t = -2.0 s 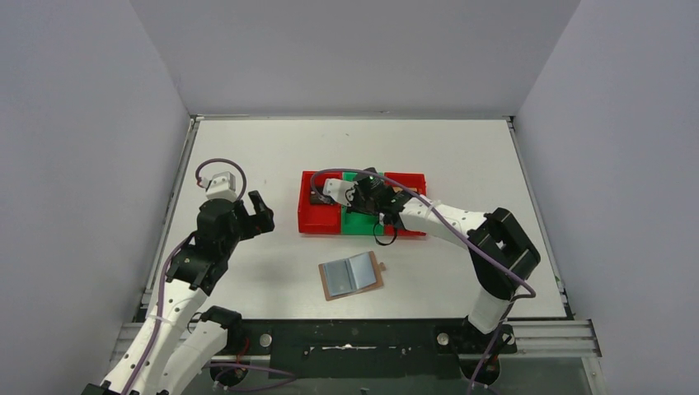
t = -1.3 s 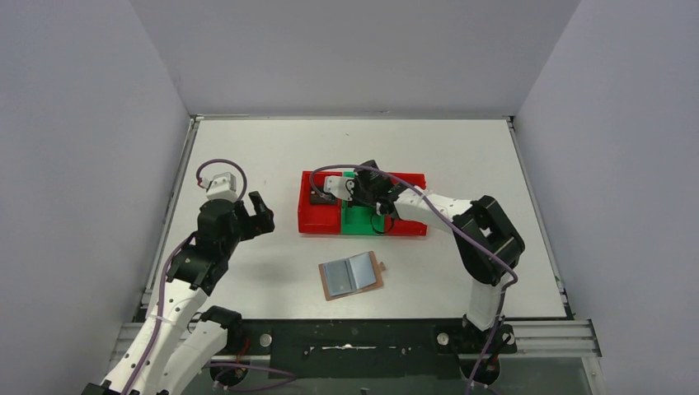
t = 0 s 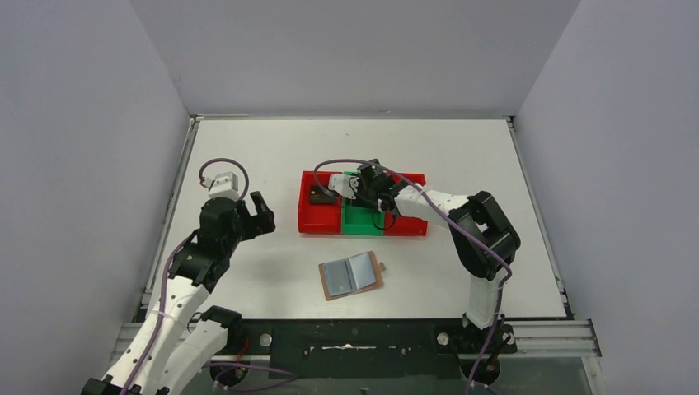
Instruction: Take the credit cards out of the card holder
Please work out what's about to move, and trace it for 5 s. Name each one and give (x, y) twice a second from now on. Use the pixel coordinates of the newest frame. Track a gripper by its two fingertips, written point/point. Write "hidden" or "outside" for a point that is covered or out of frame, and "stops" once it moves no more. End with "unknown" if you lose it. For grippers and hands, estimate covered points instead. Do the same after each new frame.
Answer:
left gripper: (274, 226)/(257, 192) (272, 226)/(254, 192) (271, 226)/(252, 192) (270, 226)/(251, 192) (270, 226)/(251, 192) (270, 226)/(251, 192) (279, 226)/(261, 194) (317, 247)/(285, 216) (338, 267)/(312, 232) (338, 270)/(316, 237) (340, 279)/(321, 244)
right gripper: (359, 195)/(367, 185) (355, 201)/(356, 176) (347, 221)/(344, 188) (333, 265)/(331, 233) (326, 273)/(328, 241) (323, 281)/(322, 254) (330, 270)/(337, 253) (331, 269)/(351, 251) (337, 272)/(363, 251) stops

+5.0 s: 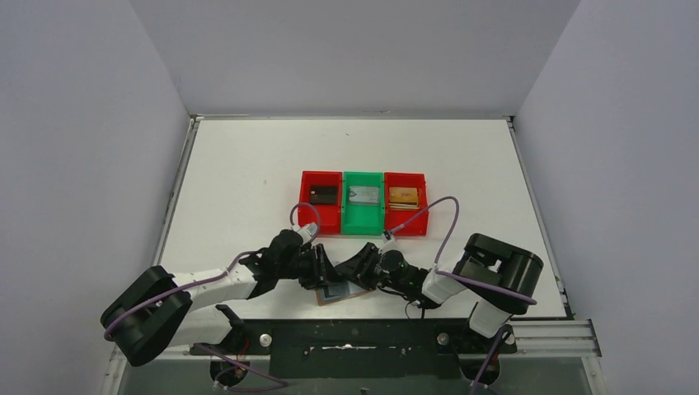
left gripper: (340, 279)/(321, 244) (348, 283)/(329, 246) (361, 286)/(347, 247) (365, 274)/(349, 238) (365, 279)/(350, 241) (368, 282)/(353, 242) (371, 282)/(356, 242) (376, 283)/(360, 242) (376, 283)/(360, 242) (365, 267)/(348, 232) (321, 248)/(291, 222)
right gripper: (335, 268)/(364, 247) (345, 260)/(376, 238) (365, 258)/(397, 239) (370, 259)/(402, 240) (372, 258)/(404, 240) (373, 258)/(405, 240) (374, 259)/(406, 241) (375, 259)/(407, 241) (376, 259)/(408, 241) (378, 259)/(419, 247) (375, 254)/(417, 243)

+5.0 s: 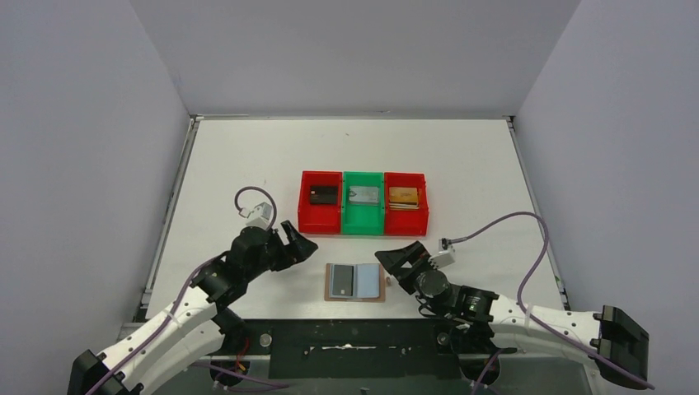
left gripper: (318, 247)/(287, 222) (324, 265)/(298, 233) (334, 270)/(314, 236) (340, 278)/(324, 240) (338, 279)/(323, 242) (336, 279)/(321, 242) (335, 280)/(319, 243) (334, 280)/(320, 243) (341, 271)/(326, 237) (338, 280)/(326, 242) (337, 280)/(325, 242)
right gripper: (375, 253)/(417, 242) (344, 262)/(372, 237) (346, 270)/(371, 244) (347, 275)/(372, 248) (346, 275)/(370, 248) (348, 276)/(369, 249) (352, 277)/(374, 251) (355, 277)/(379, 252) stops

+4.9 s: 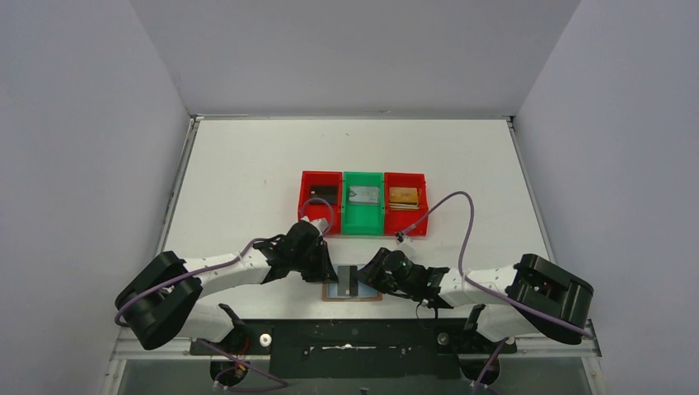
black credit card: (347, 280) (344, 280) (343, 281) (343, 282) (343, 282) (345, 281) (344, 280) (355, 271) (366, 267) (358, 263) (347, 242)
left gripper: (337, 280)/(325, 242) (335, 280)/(323, 242) (334, 281)/(322, 243) (335, 282)/(321, 244) (335, 282)/(321, 244) (335, 282)/(321, 244) (335, 282)/(322, 244) (333, 282)/(320, 244) (330, 264)/(316, 231) (296, 232)/(276, 201) (271, 227)/(250, 194)
right gripper: (357, 275)/(381, 249) (353, 274)/(374, 247) (351, 276)/(375, 249) (347, 277)/(374, 249) (348, 277)/(375, 250) (350, 278)/(380, 253) (350, 277)/(365, 267) (362, 270)/(367, 266) (372, 267)/(376, 264) (365, 264)/(368, 260) (354, 245)/(356, 240)

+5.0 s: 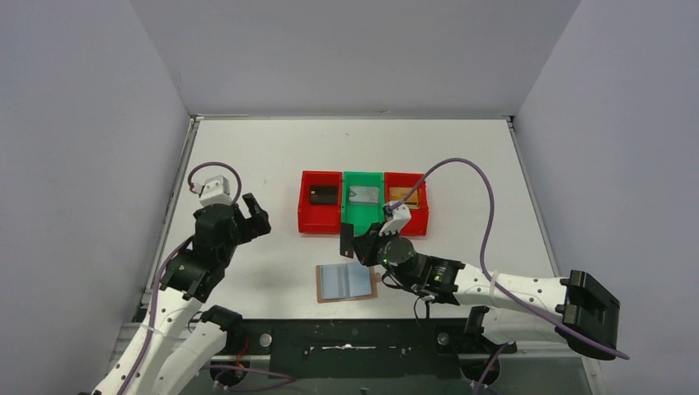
black credit card: (346, 240) hidden hidden hidden hidden hidden hidden hidden (324, 194) stops
left gripper: (270, 227)/(249, 194) (264, 227)/(241, 193) (256, 228)/(231, 196) (248, 230)/(218, 202) (246, 230)/(216, 203) (248, 230)/(218, 202) (249, 230)/(219, 202) (253, 230)/(225, 200) (257, 230)/(231, 198) (265, 231)/(243, 196) (269, 231)/(249, 196)
right gripper: (353, 243)/(355, 238) (316, 212)/(318, 206) (312, 200)/(316, 194) (315, 197)/(318, 192) (317, 196)/(320, 190) (317, 197)/(320, 190) (318, 201)/(321, 187) (325, 210)/(326, 188) (333, 220)/(332, 188) (337, 250)/(338, 215) (323, 285)/(324, 256)

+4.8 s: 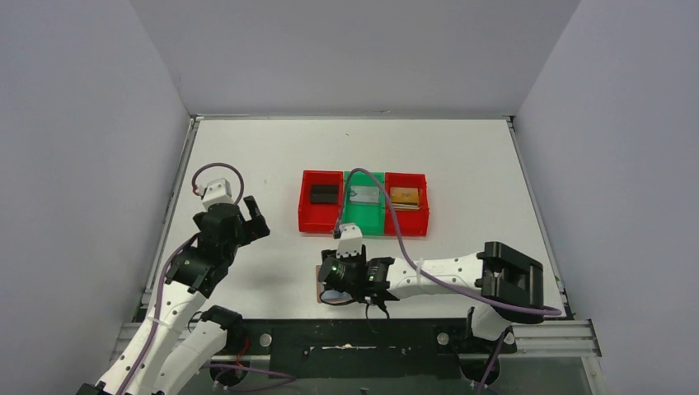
left gripper: (269, 231)/(249, 196) (269, 231)/(249, 196) (287, 240)/(266, 206) (315, 253)/(292, 220) (334, 262)/(309, 231) (337, 265)/(312, 236) (334, 271)/(310, 240) (333, 273)/(309, 241) (345, 273)/(323, 240) (361, 274)/(341, 239) (355, 274)/(335, 240)
right gripper: (324, 283)/(325, 252) (320, 290)/(322, 263) (324, 288)/(331, 264) (333, 281)/(347, 258) (339, 276)/(357, 254) (340, 276)/(358, 254) (340, 276)/(358, 254) (339, 274)/(358, 253) (349, 272)/(372, 252) (364, 270)/(389, 251) (357, 268)/(381, 249)

